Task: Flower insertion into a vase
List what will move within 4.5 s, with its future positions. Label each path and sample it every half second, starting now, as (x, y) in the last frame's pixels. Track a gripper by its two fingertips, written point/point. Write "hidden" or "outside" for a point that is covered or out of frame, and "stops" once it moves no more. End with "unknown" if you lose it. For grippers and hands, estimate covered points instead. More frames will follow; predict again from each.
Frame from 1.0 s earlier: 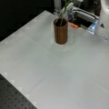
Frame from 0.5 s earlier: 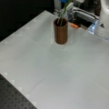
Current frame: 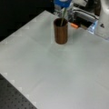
green-stemmed flower: (63, 11) (62, 13) (61, 16) hidden hidden hidden hidden (64, 15) hidden hidden
gripper: outside (68, 2)/(69, 2) (65, 9)/(65, 10) (63, 13)/(63, 13) (61, 18)/(61, 19) (58, 20)/(61, 22) (50, 18)/(63, 24) (49, 20)/(64, 26) (56, 31)/(74, 37) (59, 44)/(78, 50)

